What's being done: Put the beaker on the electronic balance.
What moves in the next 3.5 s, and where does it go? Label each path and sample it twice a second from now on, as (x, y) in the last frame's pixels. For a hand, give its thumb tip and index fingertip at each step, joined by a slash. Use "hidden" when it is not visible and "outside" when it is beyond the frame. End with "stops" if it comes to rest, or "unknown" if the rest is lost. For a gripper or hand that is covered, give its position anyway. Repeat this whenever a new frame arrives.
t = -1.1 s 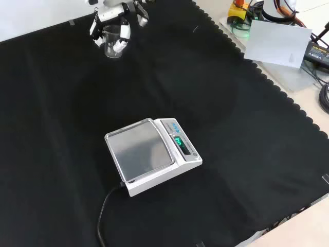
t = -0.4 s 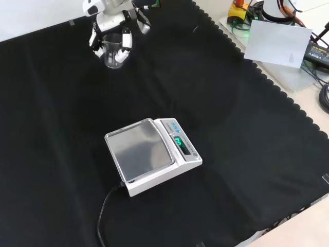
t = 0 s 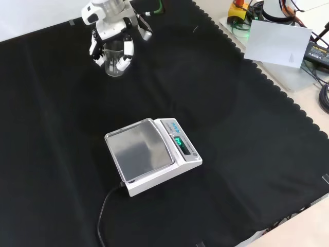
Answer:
clear glass beaker: (114, 59) (115, 63) (117, 68) (123, 84) (129, 100) (137, 116) (140, 128) (141, 134)
robot hand: (120, 68)/(102, 63) (122, 72)/(103, 68) (124, 78)/(104, 75) (131, 94)/(111, 91) (139, 110)/(118, 108) (147, 125)/(126, 126) (151, 139)/(130, 139) (151, 146)/(129, 148)

